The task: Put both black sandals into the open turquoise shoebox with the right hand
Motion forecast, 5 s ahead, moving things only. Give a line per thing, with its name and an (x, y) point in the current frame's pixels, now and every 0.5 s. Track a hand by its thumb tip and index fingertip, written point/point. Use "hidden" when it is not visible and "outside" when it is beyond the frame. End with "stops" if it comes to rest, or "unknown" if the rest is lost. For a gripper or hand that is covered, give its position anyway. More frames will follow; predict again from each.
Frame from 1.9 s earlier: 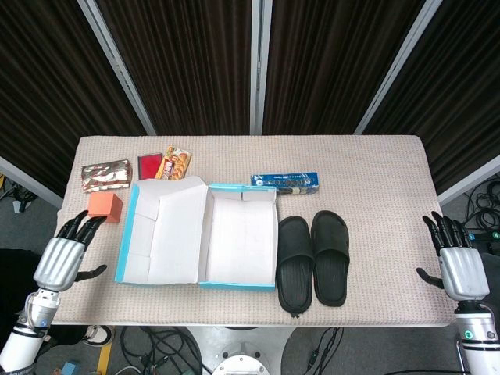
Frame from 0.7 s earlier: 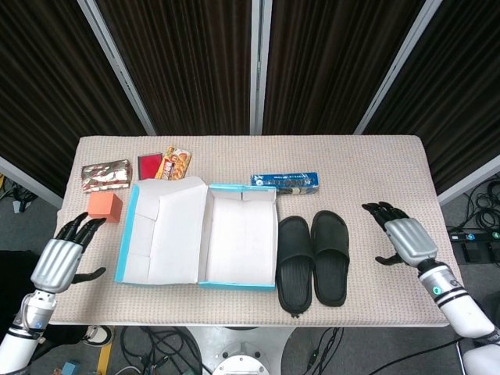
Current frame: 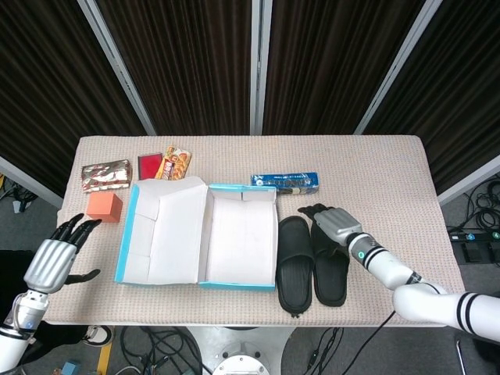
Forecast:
black sandal: (295, 265) (295, 265) (295, 265) (295, 265) (297, 266) (298, 266) (300, 257) (312, 237) (284, 227) (245, 229) (223, 227)
left hand: (99, 270)/(101, 220) (99, 273)/(101, 223) (97, 274)/(99, 224) (95, 274)/(96, 224) (95, 275)/(96, 224) (95, 275)/(95, 224) (95, 276)/(97, 225) (98, 274)/(99, 224) (96, 272)/(98, 222) (89, 270)/(89, 219) (84, 268)/(82, 216)
right hand: (325, 253)/(298, 210) (314, 253)/(296, 217) (307, 253)/(292, 221) (304, 252)/(290, 223) (304, 252)/(291, 224) (305, 252)/(293, 225) (309, 243)/(298, 215) (326, 227)/(310, 194) (306, 224)/(290, 183) (266, 224)/(253, 186) (243, 222)/(233, 187)

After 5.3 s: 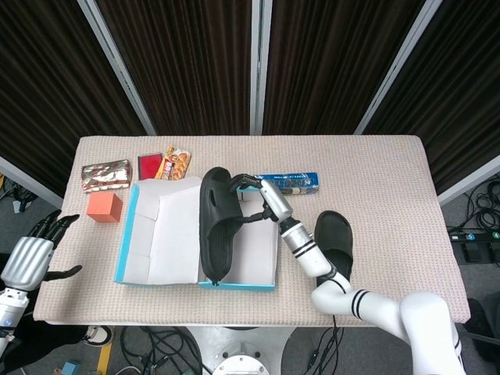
black sandal: (220, 225) (215, 228) (214, 230) (218, 231) (222, 234) (222, 236) stops
right hand: (239, 220)/(230, 186) (234, 223)/(225, 191) (233, 225)/(223, 194) (236, 227)/(226, 198) (240, 230)/(230, 202) (239, 233)/(228, 199) (238, 235)/(223, 186) (247, 227)/(231, 174) (293, 215)/(275, 163) (346, 238)/(325, 194) (347, 247)/(327, 208)

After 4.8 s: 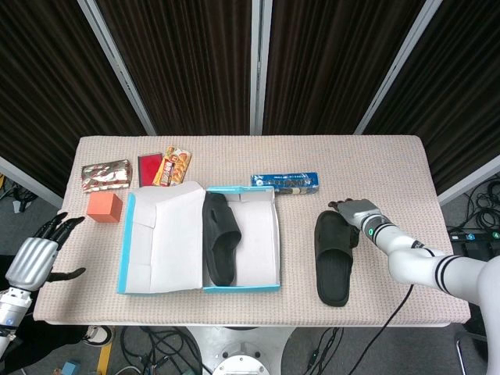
black sandal: (334, 258) (334, 258) (334, 258) (334, 258) (334, 258) (335, 252) (334, 230) (294, 224) (266, 227) (256, 236) (256, 239)
right hand: (349, 246)/(329, 205) (344, 248)/(325, 211) (342, 248)/(324, 214) (340, 248)/(324, 217) (339, 247)/(324, 219) (342, 243)/(327, 213) (345, 227)/(328, 191) (310, 227)/(291, 178) (283, 230)/(266, 186) (272, 234)/(257, 194) (271, 236)/(258, 197)

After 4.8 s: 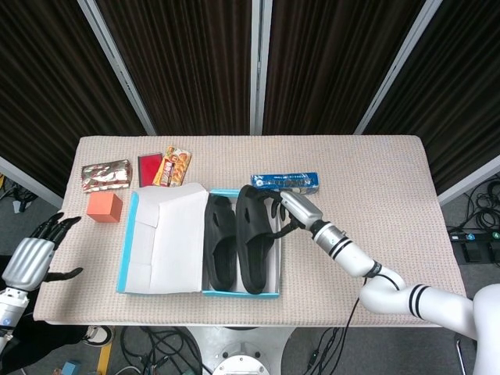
right hand: (270, 236)/(255, 197) (274, 235)/(263, 198) (276, 237)/(264, 202) (278, 240)/(265, 203) (278, 240)/(262, 196) (274, 239)/(256, 188) (262, 246)/(241, 196) (255, 250)/(231, 202) (235, 250)/(215, 200) (222, 254)/(202, 205) (224, 251)/(203, 198)

